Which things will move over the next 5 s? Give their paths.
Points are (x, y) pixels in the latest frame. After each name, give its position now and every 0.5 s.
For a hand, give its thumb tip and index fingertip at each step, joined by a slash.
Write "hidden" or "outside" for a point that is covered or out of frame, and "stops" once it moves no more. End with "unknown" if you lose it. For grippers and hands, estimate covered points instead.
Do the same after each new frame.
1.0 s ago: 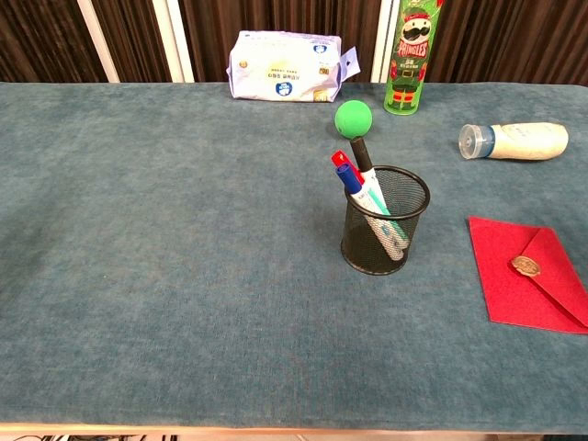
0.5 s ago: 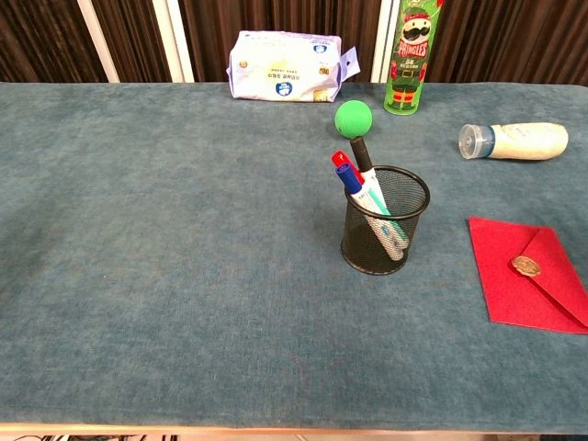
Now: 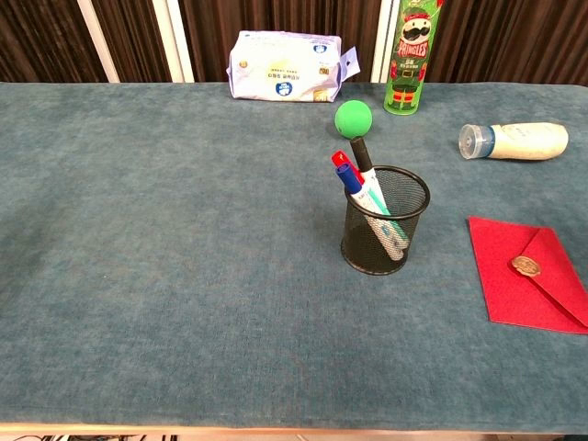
white marker with black cap: (377, 190) (377, 190) (377, 190) (377, 190) (377, 190) (377, 190) (377, 190) (377, 190) (376, 175) (403, 105) (471, 54)
robot hand with orange thumb: outside outside (504, 138)/(455, 104) (442, 130)/(416, 111) (390, 140)/(373, 129) (363, 144)/(353, 137) (359, 148)/(352, 140) (358, 150)/(354, 143) (361, 133)/(357, 125) (366, 107)/(362, 97) outside

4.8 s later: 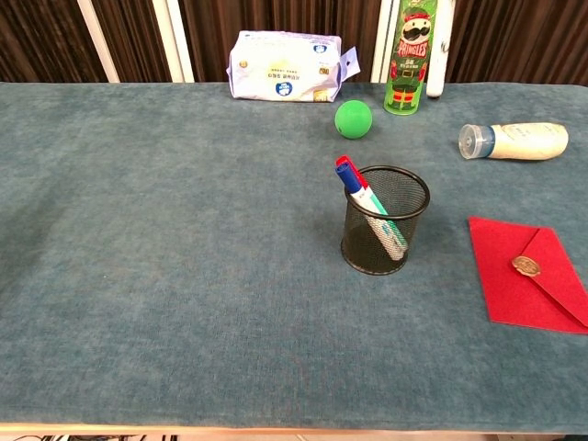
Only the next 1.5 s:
white marker with black cap: (443, 32) (513, 87) (548, 205) (522, 255)
robot hand with orange thumb: outside (525, 25)/(511, 18) (548, 160)/(538, 150) (506, 216)/(460, 167)

